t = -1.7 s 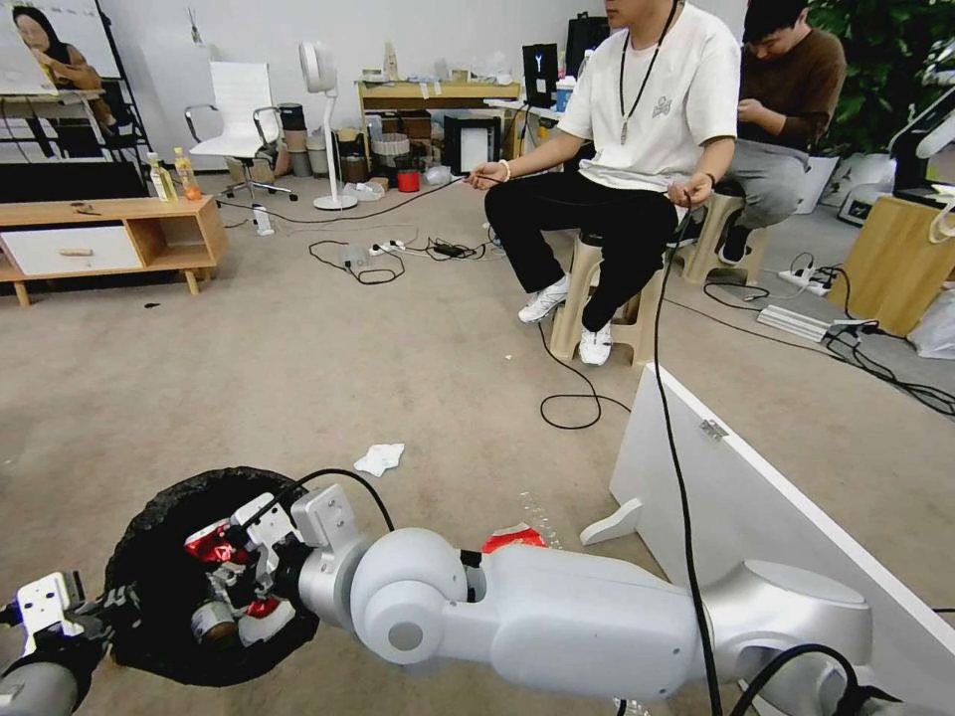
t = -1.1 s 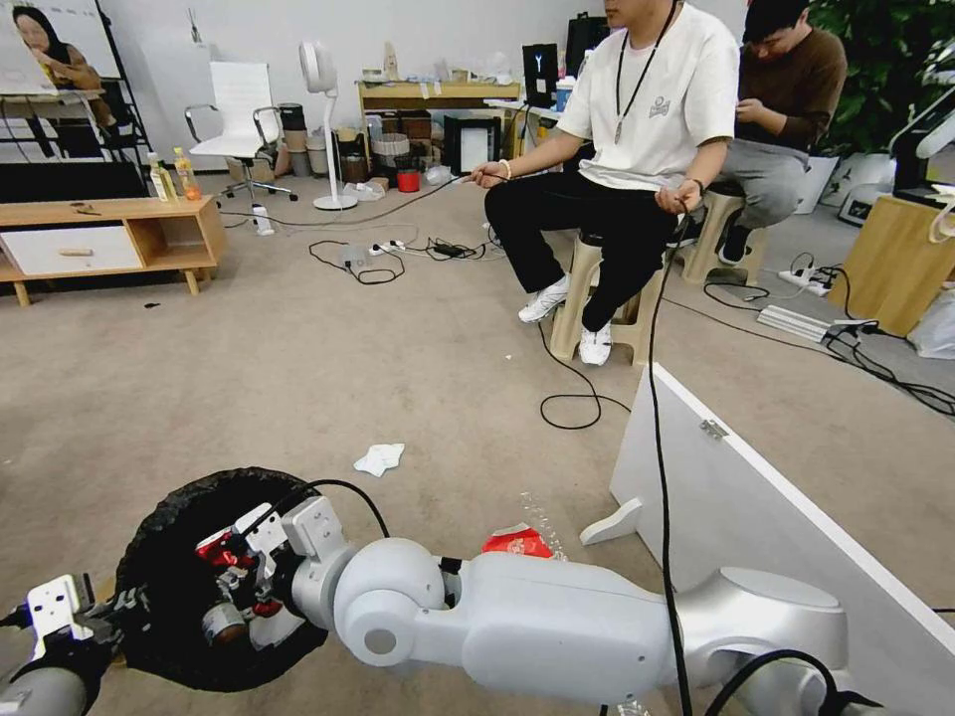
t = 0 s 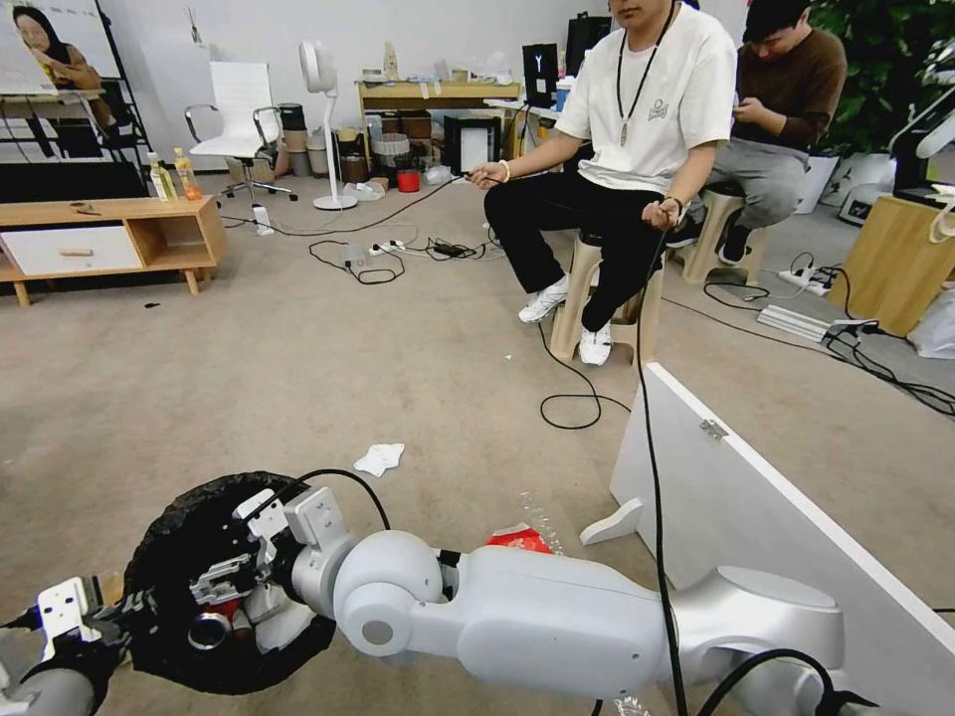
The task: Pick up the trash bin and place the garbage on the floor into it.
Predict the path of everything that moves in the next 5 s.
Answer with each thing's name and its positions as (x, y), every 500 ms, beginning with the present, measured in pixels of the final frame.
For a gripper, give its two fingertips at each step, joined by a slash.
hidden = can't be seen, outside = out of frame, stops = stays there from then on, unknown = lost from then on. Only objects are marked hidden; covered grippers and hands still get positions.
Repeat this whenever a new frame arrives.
black-lined trash bin: (233, 583) (221, 597) (210, 610) (190, 626) (167, 638) (147, 646) (147, 642) (164, 635) stops
crushed red can: (218, 619) (206, 632) (195, 645) (173, 664) (154, 678) (139, 685) (144, 682) (160, 675) stops
red paper bag: (518, 552) (518, 552) (518, 552) (518, 552) (518, 552) (518, 552) (518, 552) (518, 552) (541, 558) (579, 567) (618, 577)
robot's left gripper: (150, 585)/(152, 584) (128, 608)/(131, 607) (121, 621)/(124, 620) (97, 641)/(99, 640) (75, 657)/(78, 655) (47, 671)/(50, 669) (52, 671)/(55, 669) (75, 660)/(78, 659) (86, 655)/(89, 653) (83, 658)/(85, 657) (80, 662)/(82, 660)
robot's right gripper: (266, 521)/(189, 571) (283, 465)/(202, 506) (322, 374)/(241, 391) (576, 283)/(513, 279) (730, 302)/(658, 293) (753, 344)/(674, 341) (748, 385)/(668, 386) (742, 405)/(662, 407) (740, 410)/(660, 412) (735, 411)/(656, 413) (731, 412)/(653, 413)

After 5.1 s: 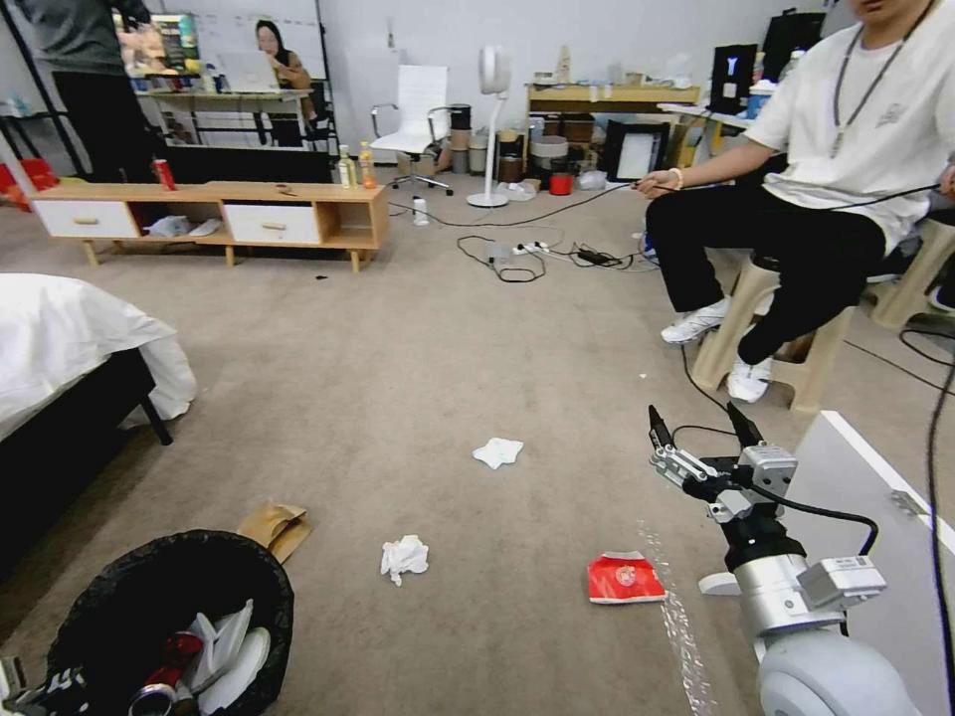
black-lined trash bin: (170, 635) (166, 636) (162, 637) (161, 636) (163, 635) (165, 635) (167, 635) (167, 638) (174, 640) (182, 641) (192, 640)
crushed red can: (167, 674) (163, 676) (159, 677) (158, 676) (160, 676) (162, 676) (164, 676) (164, 677) (171, 678) (179, 678) (187, 677)
red paper bag: (625, 579) (627, 579) (628, 579) (632, 592) (642, 626) (648, 643) stops
robot's left gripper: (77, 664)/(80, 662) (73, 664)/(76, 662) (68, 665)/(71, 664) (68, 664)/(71, 662) (71, 663)/(74, 661) (71, 664)/(74, 662) (75, 663)/(78, 662) (75, 665)/(78, 663) (87, 661)/(90, 659) (96, 661)/(98, 660) (103, 661)/(105, 659)
robot's right gripper: (731, 412)/(653, 413) (732, 413)/(654, 415) (735, 413)/(657, 415) (736, 412)/(658, 414) (732, 413)/(654, 416) (731, 414)/(653, 417) (752, 423)/(674, 429) (820, 488)/(743, 504) (840, 529)/(773, 556) (832, 565)/(770, 595) (789, 540)/(735, 576)

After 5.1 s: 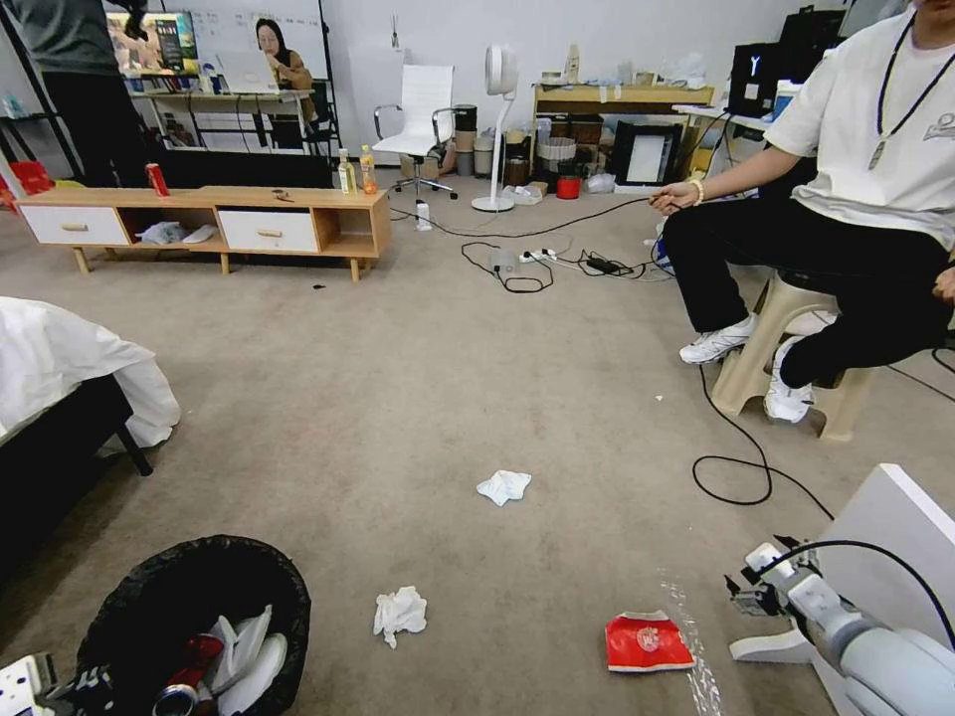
black-lined trash bin: (194, 640) (201, 643) (203, 644) (204, 645) (204, 646) (207, 648) (211, 651) stops
crushed red can: (189, 677) (195, 679) (197, 680) (198, 681) (197, 682) (199, 683) (204, 684) stops
robot's left gripper: (106, 661)/(108, 659) (114, 662)/(116, 660) (115, 662)/(117, 661) (118, 662)/(120, 660) (116, 665)/(118, 664) (118, 667)/(121, 666) (125, 668)/(127, 667) stops
robot's right gripper: (780, 541)/(729, 579) (721, 547)/(685, 596) (686, 556)/(657, 608) (682, 580)/(656, 633) (675, 588)/(649, 639) (653, 591)/(628, 641) (653, 603)/(629, 652) (657, 607)/(633, 655) (657, 603)/(634, 650) (637, 606)/(619, 641) (630, 630)/(627, 635)

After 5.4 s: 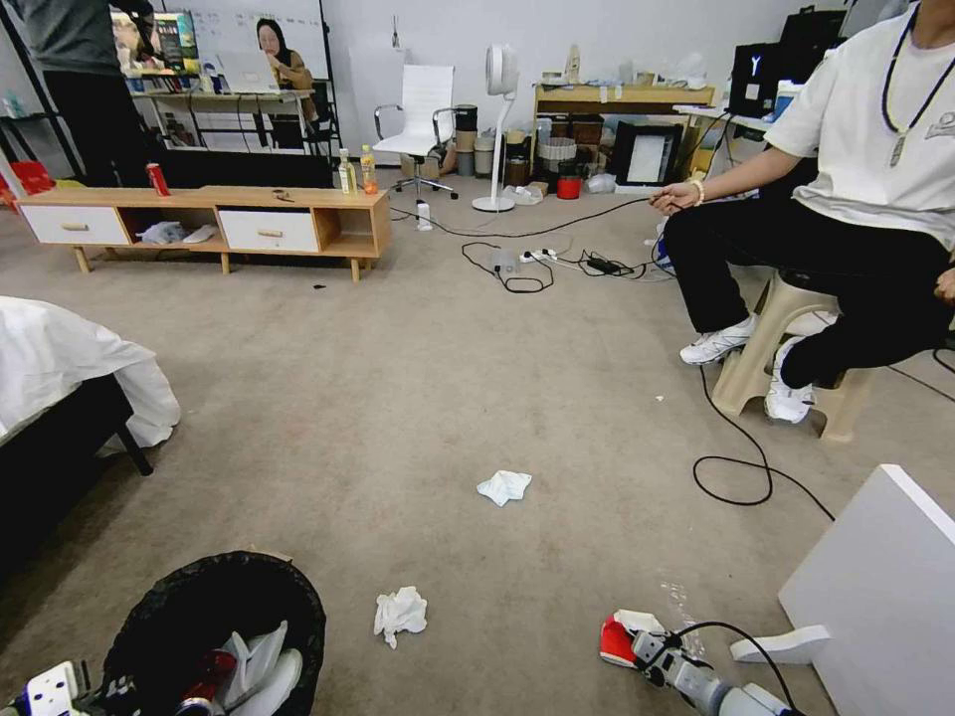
black-lined trash bin: (213, 656) (217, 652) (221, 638) (227, 622) (237, 609) (243, 603) (246, 601) (251, 601) (255, 606) stops
crushed red can: (207, 688) (209, 684) (210, 674) (216, 657) (225, 641) (230, 635) (232, 634) (236, 632) (251, 634) (250, 638) (249, 642)
red paper bag: (636, 640) (626, 596) (602, 507) (490, 436) (361, 442) (275, 521) (254, 571) (275, 585) (291, 604) (286, 605) (282, 605)
robot's left gripper: (128, 672)/(131, 671) (133, 666)/(135, 665) (135, 649)/(138, 648) (143, 634)/(145, 632) (152, 610)/(155, 609) (158, 598)/(160, 597) (162, 595)/(164, 594) (168, 593)/(170, 592) (173, 597)/(175, 596) (172, 601)/(174, 600) (171, 606)/(174, 604)
robot's right gripper: (635, 635)/(635, 635) (629, 579)/(629, 579) (612, 478)/(612, 479) (509, 392)/(509, 392) (373, 411)/(373, 411) (284, 504)/(283, 504) (269, 550)/(269, 550) (292, 555)/(292, 555) (297, 561)/(281, 573) (322, 529)/(269, 564) (370, 438)/(303, 470)

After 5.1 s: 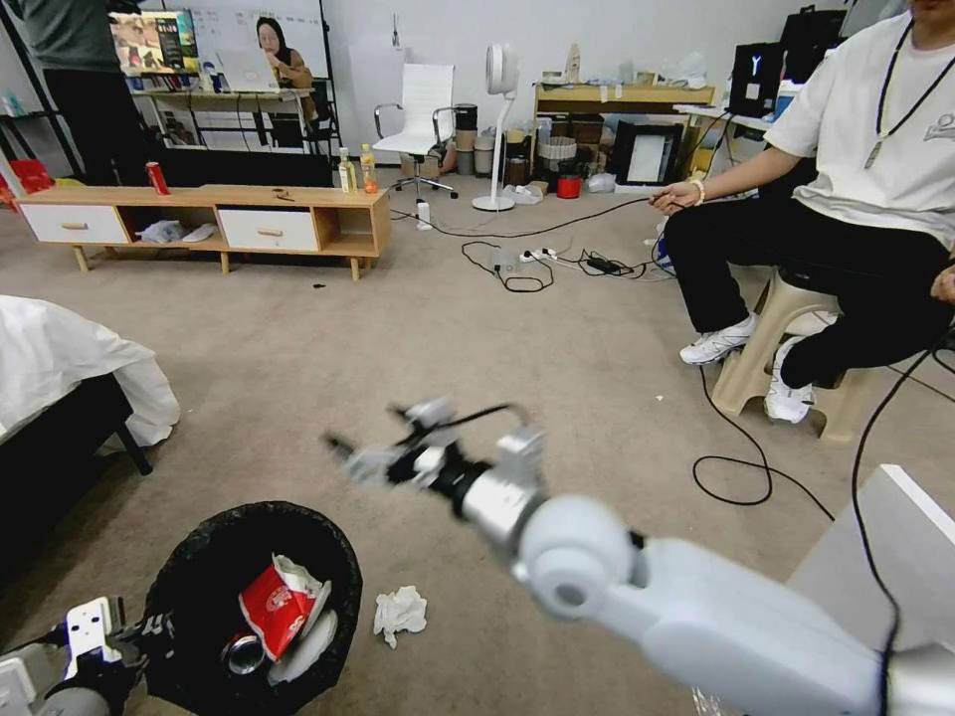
black-lined trash bin: (254, 610) (242, 612) (216, 616) (227, 622) (233, 625) (234, 626) (228, 628) (224, 630) stops
crushed red can: (249, 643) (240, 647) (224, 664) (232, 671) (238, 674) (239, 676) (233, 680) (227, 683) stops
red paper bag: (281, 606) (264, 597) (237, 607) (247, 613) (253, 616) (255, 617) (249, 619) (243, 622) stops
robot's left gripper: (170, 606)/(172, 605) (154, 611)/(157, 610) (127, 628)/(130, 626) (135, 633)/(138, 632) (143, 636)/(146, 635) (143, 638)/(146, 636) (137, 640)/(139, 639) (129, 644)/(132, 643) stops
robot's right gripper: (397, 407)/(332, 434) (607, 264)/(541, 269) (785, 255)/(695, 254) (782, 369)/(683, 379) (755, 425)/(660, 435) (747, 441)/(654, 448) (738, 442)/(648, 449) stops

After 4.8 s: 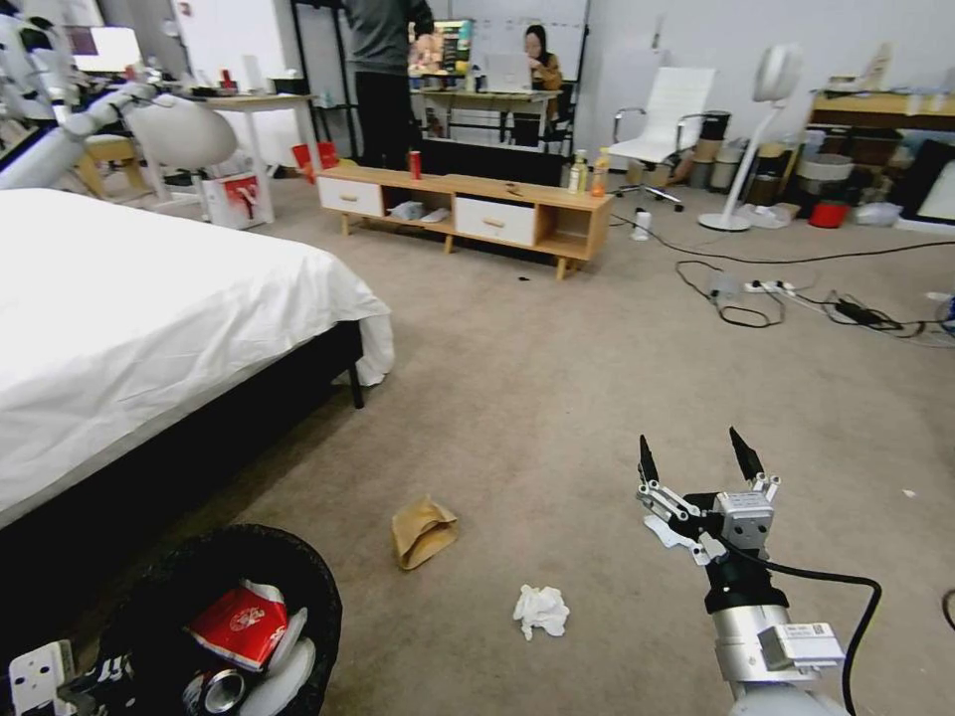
robot's right gripper: (733, 438)/(644, 444) (732, 436)/(643, 441) (729, 434)/(641, 440) (729, 438)/(642, 443) (735, 441)/(647, 446) (734, 440)/(646, 444) (731, 443)/(644, 446) (730, 445)/(643, 449) (730, 445)/(643, 449) (724, 463)/(644, 467) (667, 511)/(602, 516)

